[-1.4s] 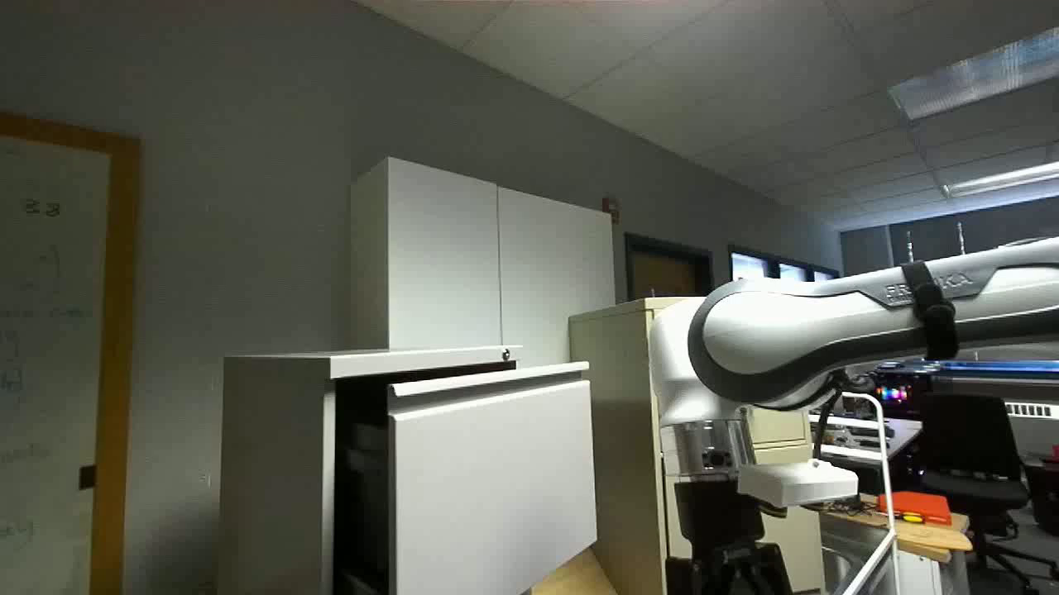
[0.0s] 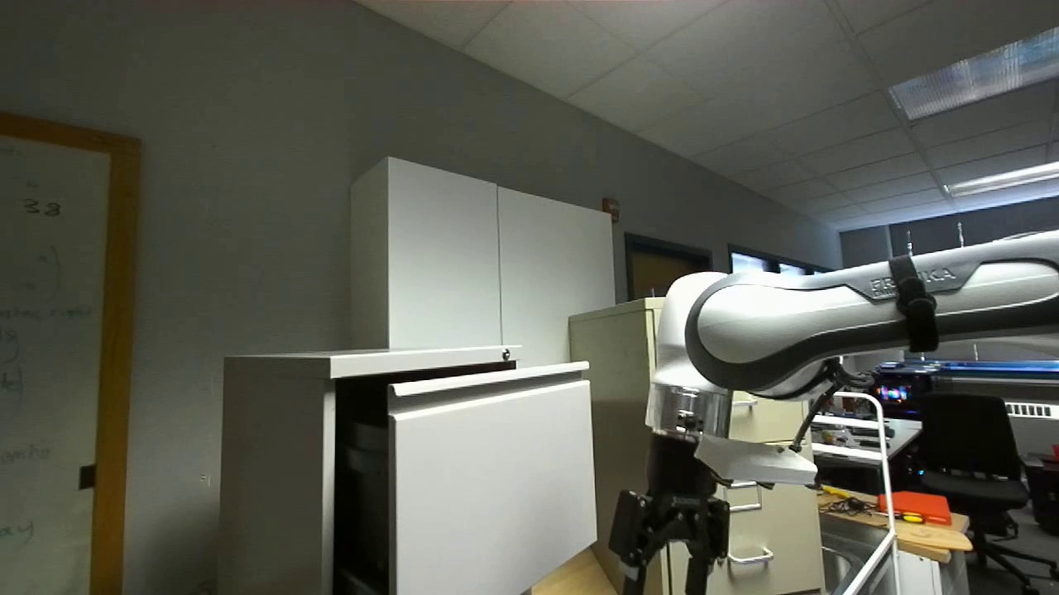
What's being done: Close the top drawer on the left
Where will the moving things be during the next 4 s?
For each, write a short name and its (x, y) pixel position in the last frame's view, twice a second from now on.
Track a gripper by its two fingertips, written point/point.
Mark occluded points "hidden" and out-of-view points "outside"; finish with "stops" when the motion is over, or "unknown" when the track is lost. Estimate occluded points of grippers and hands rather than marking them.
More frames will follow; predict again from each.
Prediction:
white drawer: (472, 484) (472, 484) (471, 484) (466, 482) (461, 480) (454, 479) (442, 475) (433, 472) (430, 471)
gripper: outside (600, 498)/(577, 493) (544, 438)/(543, 438) (516, 396)/(515, 395) (503, 370)/(501, 369) (488, 375)/(486, 374) (467, 407)/(466, 406) (452, 421)/(451, 420) (450, 420)/(448, 420)

